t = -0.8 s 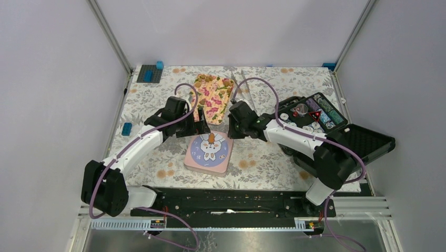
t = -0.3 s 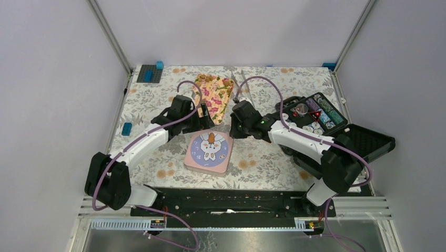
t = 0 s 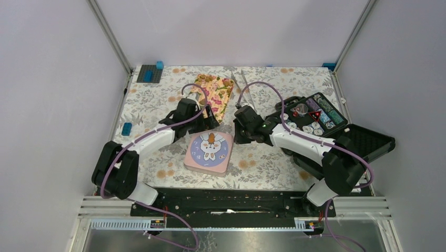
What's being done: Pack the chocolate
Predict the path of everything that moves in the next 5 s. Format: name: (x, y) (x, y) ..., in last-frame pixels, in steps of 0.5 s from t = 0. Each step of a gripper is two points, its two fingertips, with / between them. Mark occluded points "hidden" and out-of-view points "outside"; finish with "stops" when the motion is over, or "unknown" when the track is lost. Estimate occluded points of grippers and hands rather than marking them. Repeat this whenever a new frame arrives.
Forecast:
robot's left gripper: (203, 128)/(219, 124) (201, 122)/(218, 119) (199, 130)/(216, 127) (198, 129)/(215, 126) (196, 136)/(214, 133) (194, 144)/(212, 141) (197, 151)/(213, 147) (200, 132)/(217, 129) (203, 137)/(219, 134) (202, 132)/(218, 127) (192, 120)/(210, 116)
robot's right gripper: (235, 140)/(236, 140) (226, 124)/(228, 124) (228, 132)/(230, 131) (228, 130)/(230, 129) (228, 130)/(229, 130) (228, 138)/(230, 138) (226, 140)/(227, 140) (219, 138)/(221, 138) (221, 158)/(224, 158) (221, 145)/(224, 145) (226, 133)/(245, 130)

